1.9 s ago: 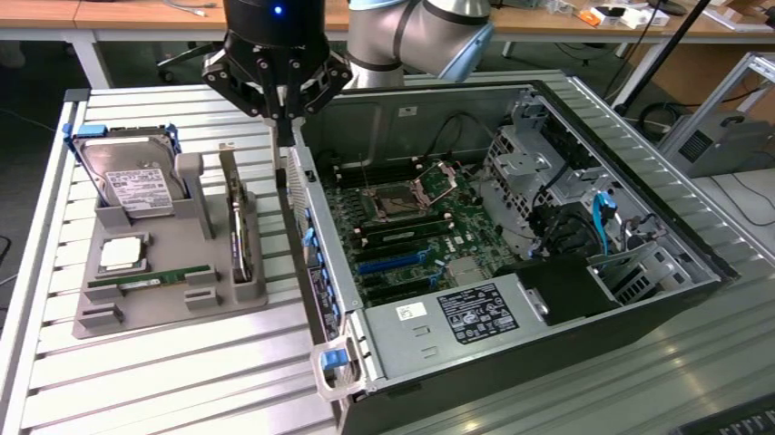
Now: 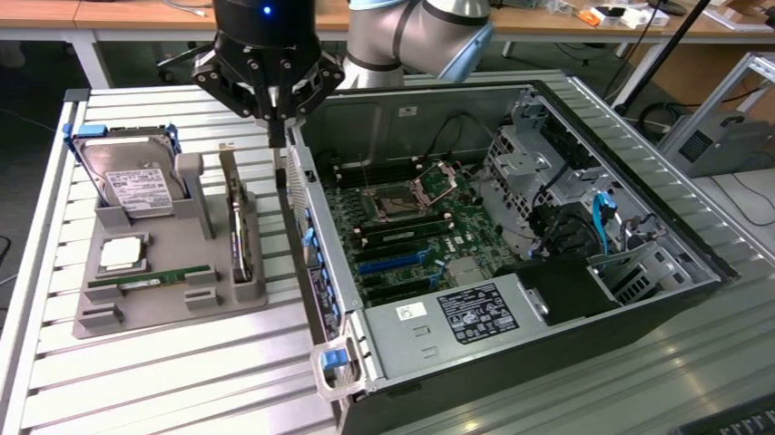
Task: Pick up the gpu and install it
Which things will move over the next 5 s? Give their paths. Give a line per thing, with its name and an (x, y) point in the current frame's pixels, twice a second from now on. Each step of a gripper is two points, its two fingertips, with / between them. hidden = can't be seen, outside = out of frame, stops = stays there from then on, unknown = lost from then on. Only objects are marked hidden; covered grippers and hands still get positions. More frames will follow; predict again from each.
gripper: (277, 141)/(277, 141) (276, 141)/(275, 141) (273, 141)/(273, 141) (270, 142)/(270, 142) (266, 142)/(265, 142) (263, 143)/(263, 143) (261, 143)/(260, 143) (256, 143)/(255, 143) (252, 144)/(252, 144) (247, 144)/(247, 144) (244, 145)/(243, 145)

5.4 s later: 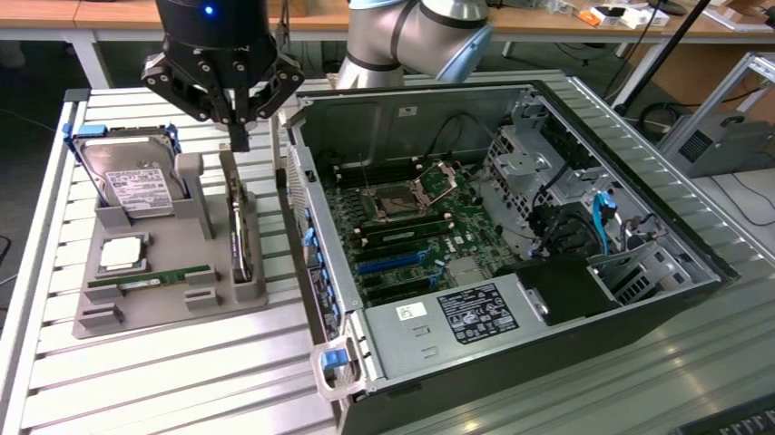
gripper: (241, 145)/(241, 145) (237, 145)/(237, 145) (234, 146)/(233, 146) (230, 146)/(229, 146) (226, 146)/(225, 146) (222, 147)/(222, 147) (218, 147)/(217, 147) (213, 148)/(213, 148) (208, 148)/(208, 148) (203, 149)/(202, 149) (201, 149)/(200, 149)

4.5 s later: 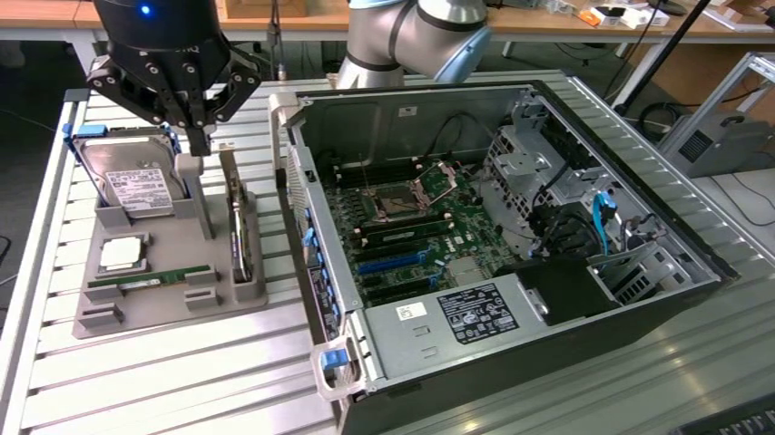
gripper: (203, 149)/(202, 149) (201, 149)/(200, 149) (201, 149)/(200, 149) (215, 150)/(186, 151) (216, 152)/(187, 154) (216, 153)/(187, 154) (217, 157)/(188, 159) (218, 165)/(190, 167) stops

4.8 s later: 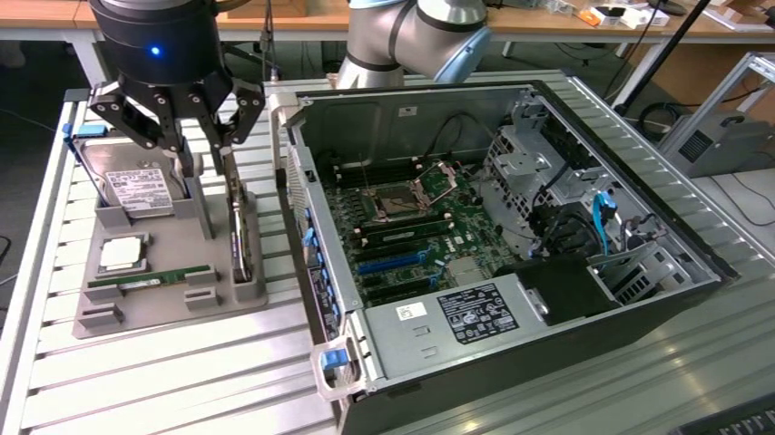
gripper: (219, 168)/(191, 170) (219, 169)/(191, 171) (219, 169)/(192, 171) (220, 170)/(192, 172) (220, 173)/(193, 175) (220, 174)/(193, 176) (220, 176)/(193, 178) (221, 177)/(194, 179) (221, 179)/(194, 181) stops

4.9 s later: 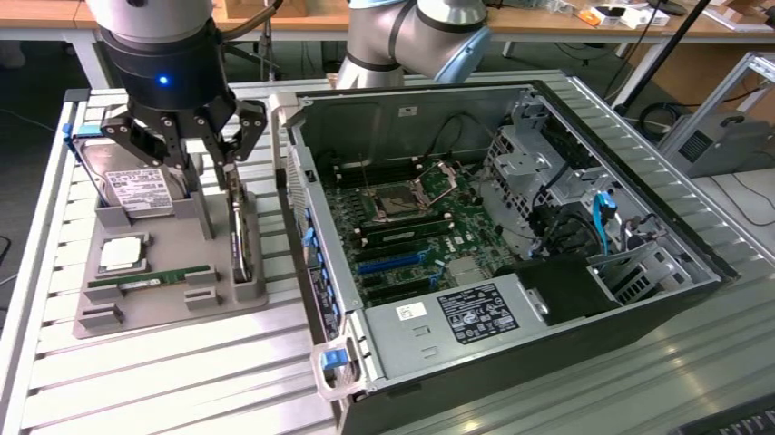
gripper: (222, 183)/(195, 185) (222, 184)/(195, 186) (223, 186)/(196, 188) (223, 187)/(196, 190) (224, 190)/(197, 192) (224, 193)/(198, 195) (225, 196)/(199, 199) (225, 197)/(199, 199) (226, 197)/(200, 200) (231, 199)/(206, 202) (234, 200)/(209, 202)

